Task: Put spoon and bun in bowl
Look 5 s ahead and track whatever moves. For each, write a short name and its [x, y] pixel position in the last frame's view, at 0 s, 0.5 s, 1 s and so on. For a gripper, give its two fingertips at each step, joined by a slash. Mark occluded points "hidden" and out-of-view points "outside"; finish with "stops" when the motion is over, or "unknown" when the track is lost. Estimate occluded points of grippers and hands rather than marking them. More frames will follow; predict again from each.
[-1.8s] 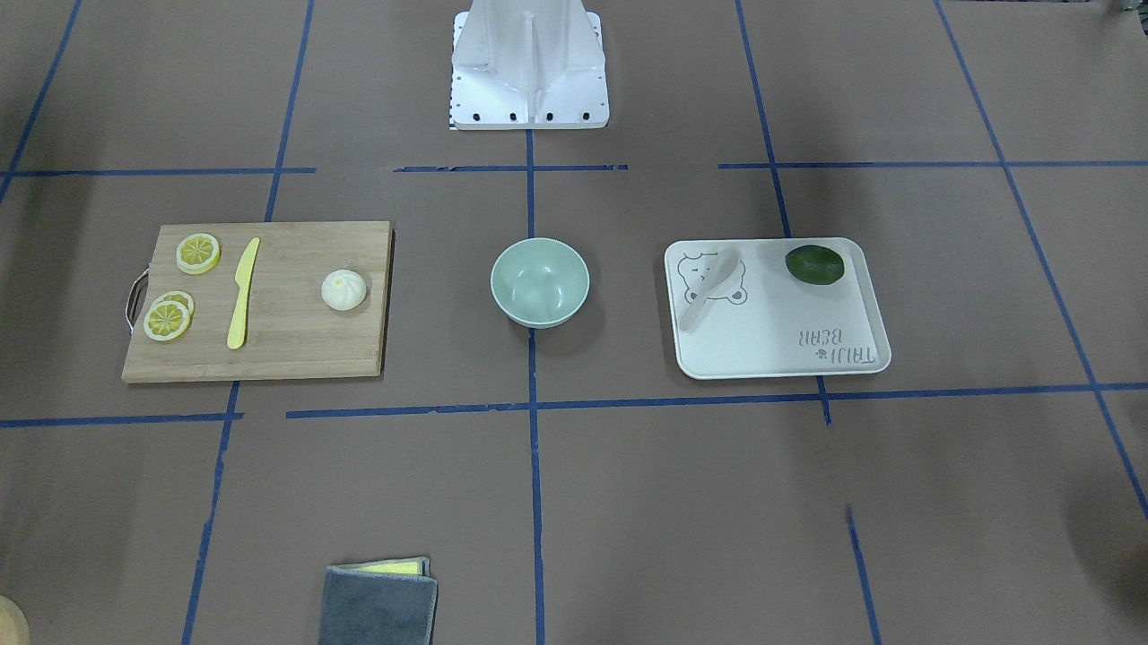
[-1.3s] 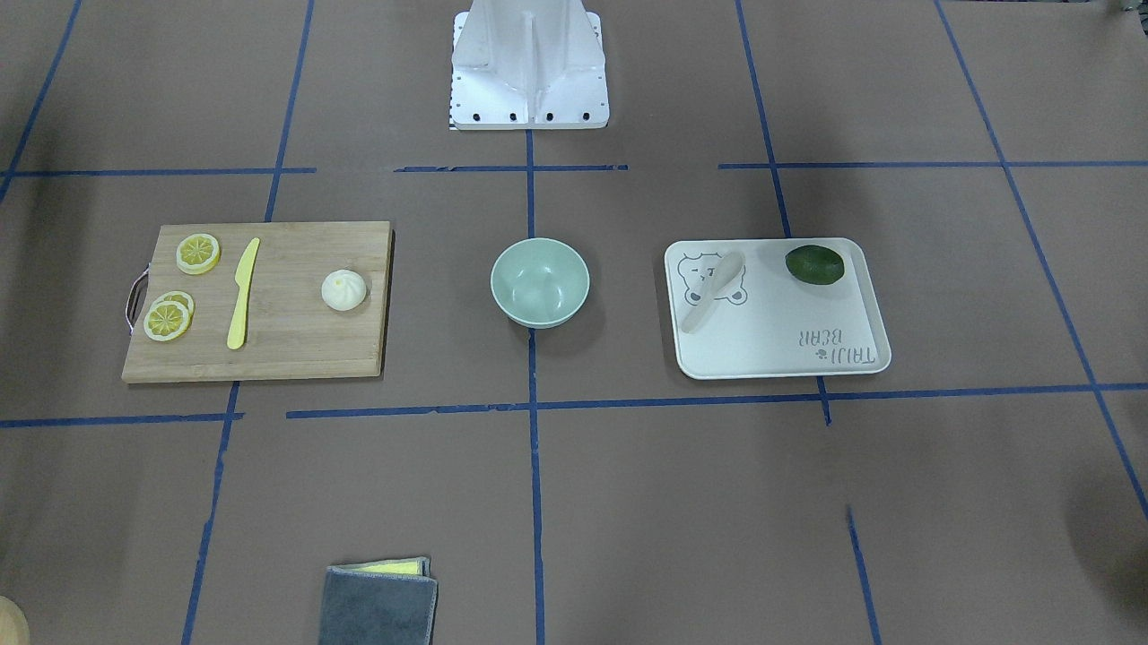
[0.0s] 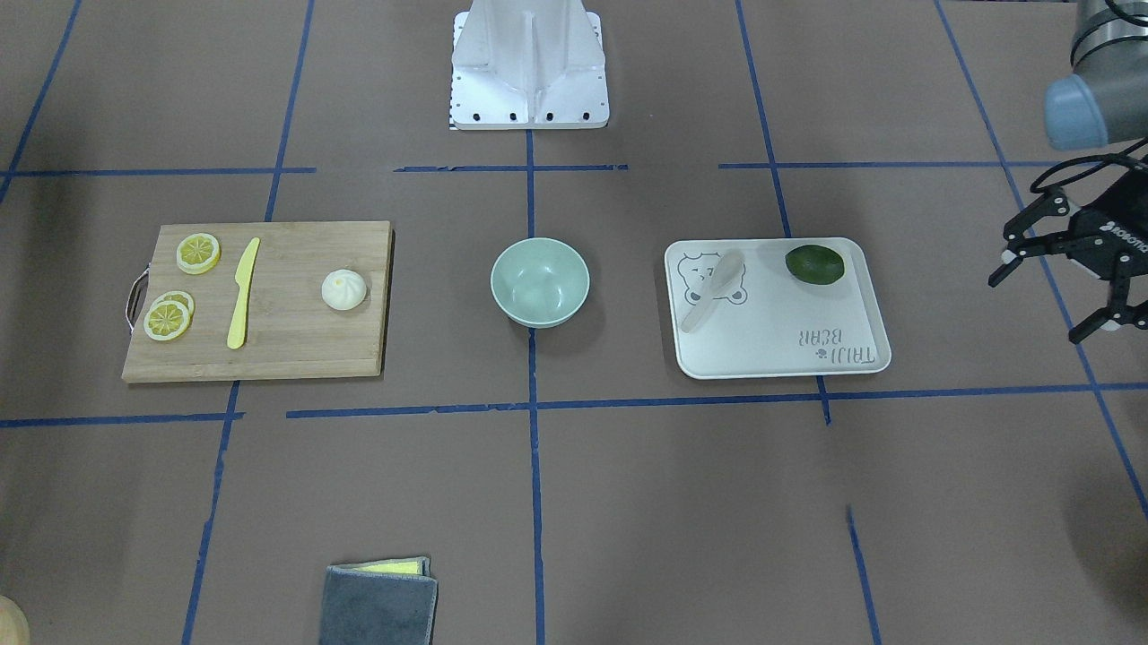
white spoon: [714, 288] [714, 288] [714, 288] [714, 288] [714, 288] [714, 288] [713, 289] [712, 291] [708, 293] [677, 310] [625, 306]
robot's left gripper: [1070, 337]/[993, 286] [891, 347]/[823, 304] [787, 332]/[725, 301] [737, 315]/[687, 294] [722, 315]/[681, 297] [711, 313]/[683, 300] [710, 312]/[688, 302] [708, 311]/[691, 304] [703, 310]/[693, 306] [688, 328]/[676, 325] [603, 309]/[592, 310]

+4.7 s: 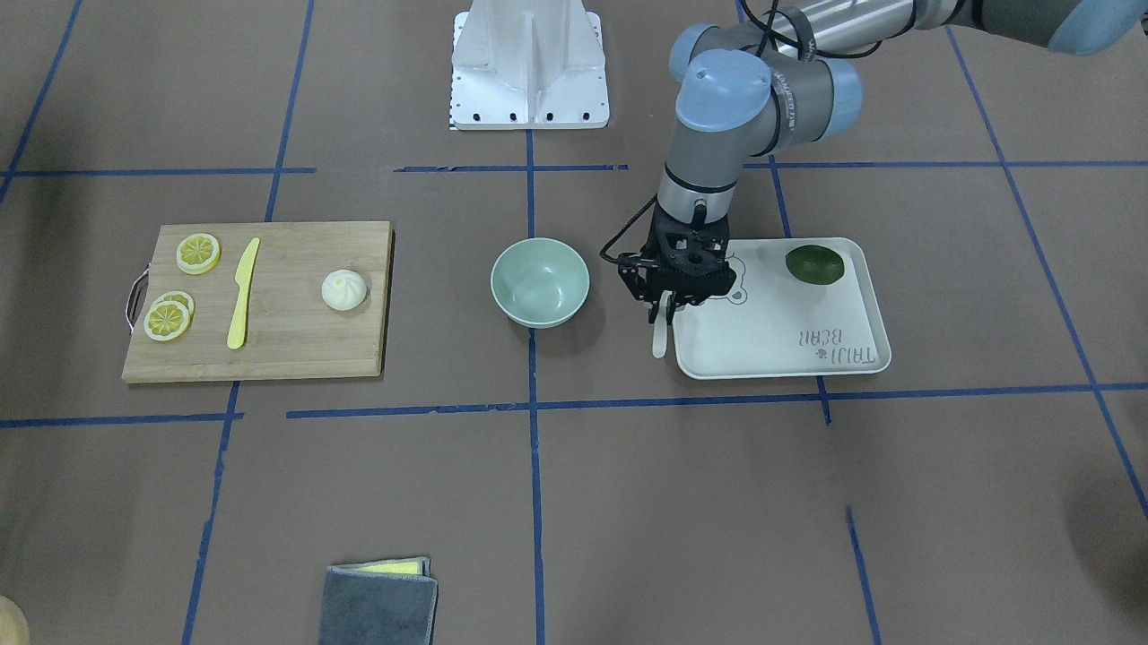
white spoon: [665, 315] [602, 301] [577, 301] [557, 304] stops
robot's left gripper: [664, 325]/[652, 324] [576, 304]/[565, 305] [560, 301]/[547, 302] [590, 288]/[536, 287] [710, 295]/[639, 276] [1018, 349]/[933, 316] outside outside stops
robot's right gripper: outside outside outside outside outside outside [66, 230]/outside [221, 253]/[142, 270] [304, 280]/[233, 296] [366, 283]/[300, 298] [370, 287]/[311, 300]

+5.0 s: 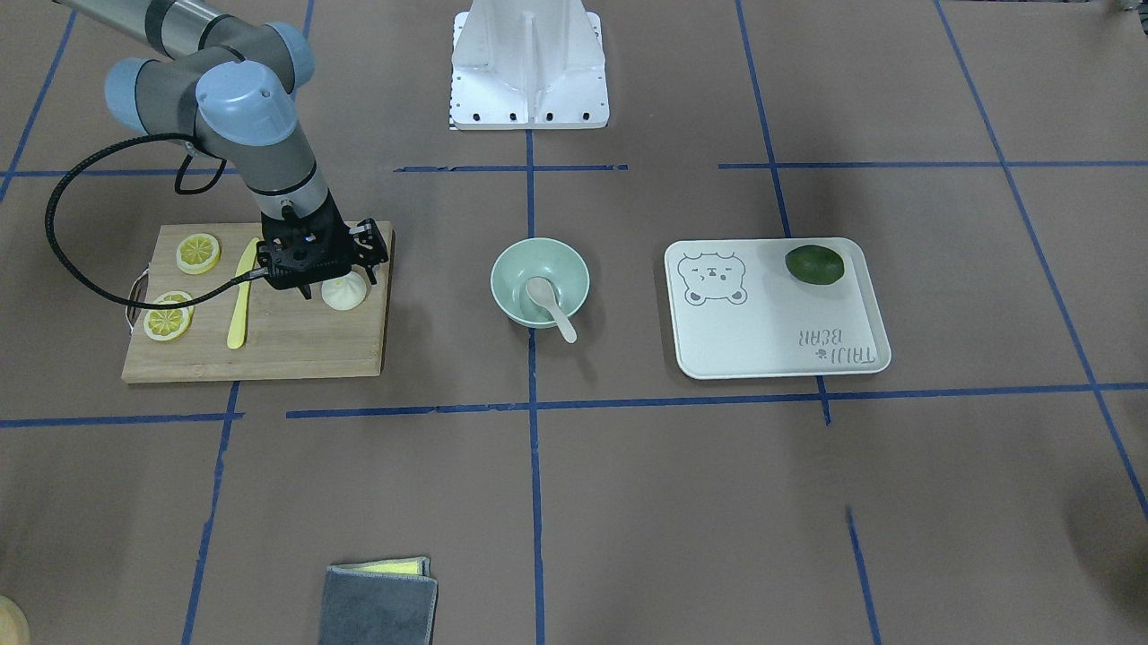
round white bun: [343, 288] [365, 288] [387, 288] [452, 290] [531, 292] stops
robot's right gripper: [370, 287]/[310, 300] [360, 293]/[331, 299] [389, 292]/[380, 294] [493, 285]/[487, 286] [536, 294]/[528, 294] [560, 288]/[505, 292] [476, 327]/[403, 339] [227, 370]/[144, 399] outside outside outside

